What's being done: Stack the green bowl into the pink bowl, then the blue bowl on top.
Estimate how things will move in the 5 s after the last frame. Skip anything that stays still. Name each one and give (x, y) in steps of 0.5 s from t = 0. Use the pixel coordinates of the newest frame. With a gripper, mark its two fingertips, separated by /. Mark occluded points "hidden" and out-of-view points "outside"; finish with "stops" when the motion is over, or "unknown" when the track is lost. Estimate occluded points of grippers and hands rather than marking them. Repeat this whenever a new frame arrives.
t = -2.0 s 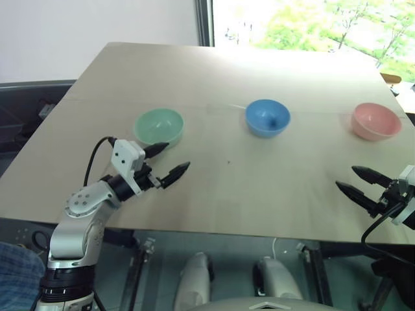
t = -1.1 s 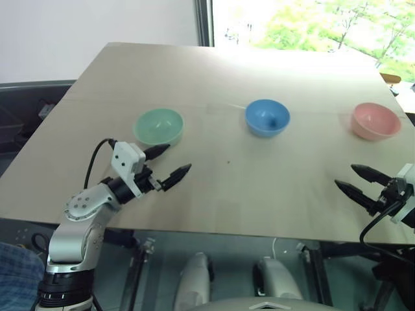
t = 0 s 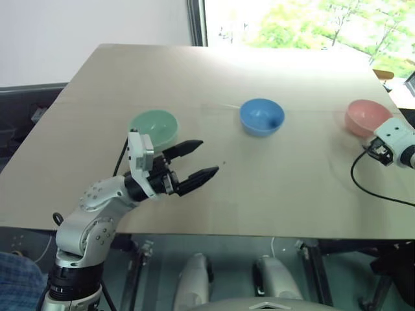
pink bowl: (369, 119) (369, 116) (367, 115) (349, 116) (325, 119) (298, 126) (254, 165) stops
left gripper: (204, 142)/(219, 168) (206, 148)/(220, 173) (205, 148)/(220, 174) (206, 148)/(221, 174) (207, 149)/(223, 175) (209, 150)/(224, 176) (209, 148)/(224, 175) (210, 149)/(225, 175) (211, 150)/(226, 178) (199, 143)/(217, 166) (180, 139)/(197, 160)
right gripper: (380, 131)/(362, 146) (379, 122)/(366, 139) (371, 119)/(359, 135) (347, 125)/(337, 138) (324, 132)/(317, 141) (298, 146)/(294, 152) (259, 191)/(261, 197) (257, 179)/(263, 196) (265, 146)/(265, 182) (314, 121)/(300, 148) (312, 122)/(298, 153)

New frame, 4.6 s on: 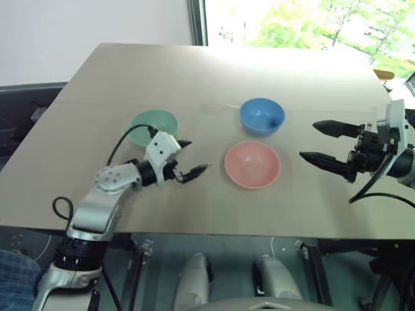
green bowl: (153, 130) (153, 129) (154, 129) (177, 128) (217, 127) (252, 129) (264, 148) (255, 163) (254, 165) (252, 163) (251, 158)
left gripper: (192, 142)/(208, 165) (177, 138)/(194, 159) (162, 134)/(180, 152) (182, 138)/(194, 151) (217, 143)/(224, 154) (247, 152)/(250, 159) (257, 165)/(256, 177) (252, 145)/(244, 176) (208, 105)/(224, 132) (187, 106)/(206, 130) (170, 103)/(191, 124)
right gripper: (312, 124)/(299, 153) (312, 122)/(298, 153) (311, 119)/(298, 152) (309, 119)/(296, 153) (309, 121)/(296, 154) (308, 122)/(295, 155) (309, 124)/(296, 156) (310, 125)/(296, 158) (307, 126)/(294, 157) (287, 121)/(278, 148) (272, 120)/(266, 141)

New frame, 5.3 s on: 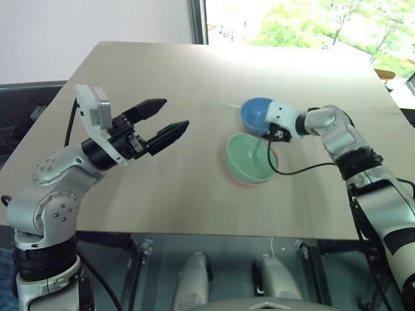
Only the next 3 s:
blue bowl: (263, 117) (274, 110) (265, 104) (259, 146) (259, 154) stops
left gripper: (167, 100)/(189, 121) (168, 100)/(190, 121) (183, 101)/(202, 124) (196, 103)/(210, 129) (197, 115)/(212, 140) (187, 137)/(204, 159) (178, 147)/(197, 168)
right gripper: (268, 123)/(261, 136) (267, 126)/(263, 132) (269, 127)/(263, 138) (259, 146)/(262, 166) (281, 136)/(276, 163) (319, 153)/(307, 174) (338, 168)/(324, 185)

